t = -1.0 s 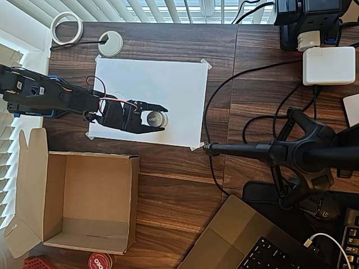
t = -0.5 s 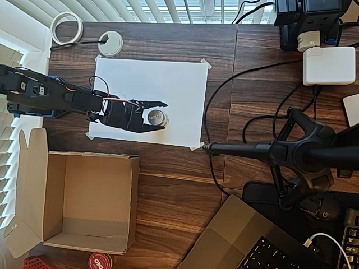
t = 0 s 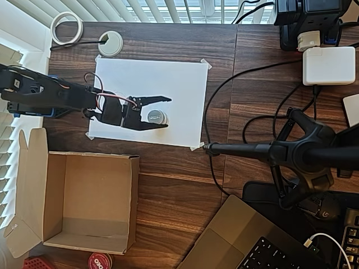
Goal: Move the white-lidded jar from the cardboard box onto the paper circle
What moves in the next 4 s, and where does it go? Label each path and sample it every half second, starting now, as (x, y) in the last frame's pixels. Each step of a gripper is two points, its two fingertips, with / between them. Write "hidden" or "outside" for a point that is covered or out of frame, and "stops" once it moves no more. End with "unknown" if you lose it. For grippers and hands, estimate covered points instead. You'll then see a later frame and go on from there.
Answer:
black robot gripper: (171, 100)/(168, 126) (146, 78)/(144, 102) (126, 91)/(123, 96) (109, 96)/(108, 98) (105, 98)/(104, 99) stops

